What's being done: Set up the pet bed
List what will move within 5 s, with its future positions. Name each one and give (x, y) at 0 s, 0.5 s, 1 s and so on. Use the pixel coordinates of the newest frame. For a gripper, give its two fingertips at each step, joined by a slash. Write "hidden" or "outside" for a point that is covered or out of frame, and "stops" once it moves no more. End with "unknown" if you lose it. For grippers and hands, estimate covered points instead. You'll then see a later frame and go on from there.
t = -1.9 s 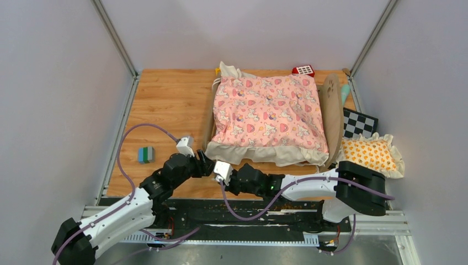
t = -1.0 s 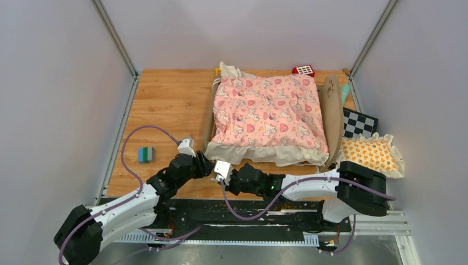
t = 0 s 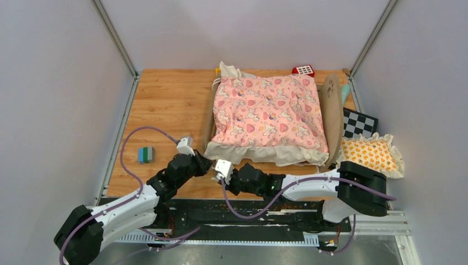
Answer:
robot's left gripper: (212, 161)/(212, 161) (212, 159)/(212, 159) (211, 159)/(211, 159) (211, 160)/(211, 160) (211, 160)/(211, 160) (211, 159)/(211, 159) (212, 161)/(212, 161) (206, 160)/(216, 159) (201, 158)/(212, 157) (190, 161)/(198, 157) (188, 166)/(195, 163)
robot's right gripper: (218, 183)/(218, 182) (221, 173)/(221, 172) (217, 171)/(217, 171) (220, 169)/(220, 169) (214, 171)/(214, 170) (215, 173)/(215, 172) (211, 170)/(212, 170) (212, 171)/(212, 171) (210, 169)/(211, 169) stops

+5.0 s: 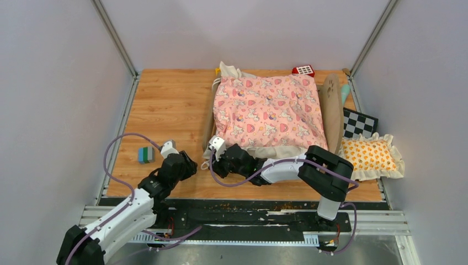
robot's left gripper: (188, 167)/(196, 164) (199, 167)/(205, 165) (200, 163)/(204, 161) (201, 163)/(205, 162) (203, 162)/(207, 160) (205, 161)/(207, 160) (205, 160)/(207, 160) (203, 162)/(209, 159) (202, 161)/(210, 159) (194, 163)/(202, 159) (196, 169)/(203, 167)

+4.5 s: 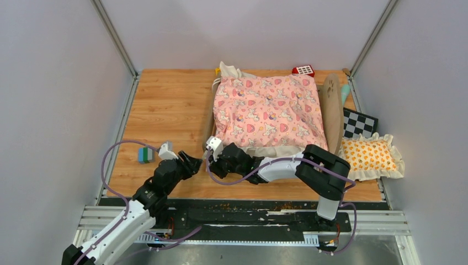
robot's left gripper: (194, 163)/(201, 160) (197, 169)/(203, 167) (200, 165)/(206, 163) (202, 163)/(207, 161) (203, 164)/(208, 162) (204, 162)/(209, 161) (207, 162)/(209, 162) (205, 163)/(205, 163) (203, 164)/(203, 164) (200, 163)/(200, 163) (195, 163)/(195, 163)
robot's right gripper: (208, 169)/(209, 169) (208, 168)/(208, 168) (208, 169)/(208, 168) (208, 169)/(208, 169) (207, 170)/(208, 170) (207, 171)/(207, 170) (207, 171)/(207, 170) (209, 168)/(210, 167) (217, 168)/(218, 167) (216, 178)/(217, 172) (216, 178)/(212, 174)

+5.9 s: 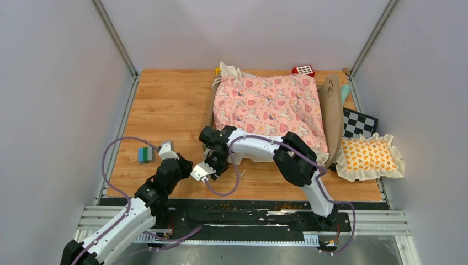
robot's left gripper: (191, 162)/(191, 162) (190, 162)/(191, 162) (190, 163)/(191, 162) (190, 162)/(195, 160) (196, 161)/(201, 160) (201, 161)/(207, 161) (209, 163)/(209, 163) (210, 161)/(210, 161) (213, 162)/(213, 162) stops

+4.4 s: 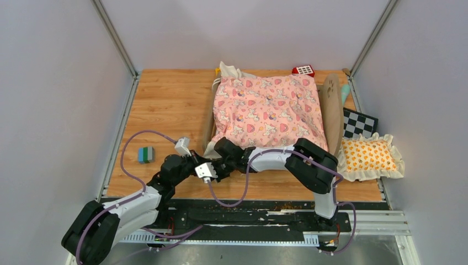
robot's right gripper: (209, 178)/(209, 177) (209, 177)/(209, 176) (209, 177)/(209, 177) (213, 178)/(213, 178) (214, 179)/(214, 178) (215, 179)/(215, 179) (214, 176)/(214, 175) (216, 168)/(217, 167) (218, 163)/(218, 163) stops

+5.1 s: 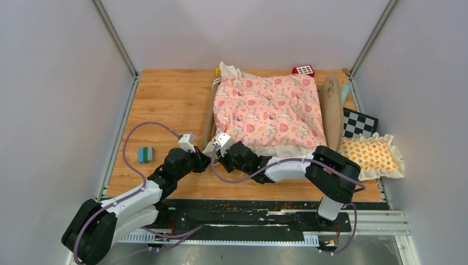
robot's left gripper: (212, 159)/(212, 159) (212, 159)/(212, 159) (212, 158)/(212, 158) (208, 159)/(214, 159) (198, 158)/(210, 158) (185, 162)/(194, 158) (184, 163)/(198, 157) (189, 159)/(201, 152) (193, 160)/(203, 154) (196, 157)/(204, 152) (196, 157)/(205, 151)
robot's right gripper: (218, 160)/(218, 160) (216, 162)/(216, 162) (212, 168)/(212, 168) (210, 169)/(211, 169) (210, 167)/(210, 167) (209, 166)/(209, 166) (207, 165)/(207, 165) (206, 165)/(207, 164) (205, 162)/(205, 162) stops

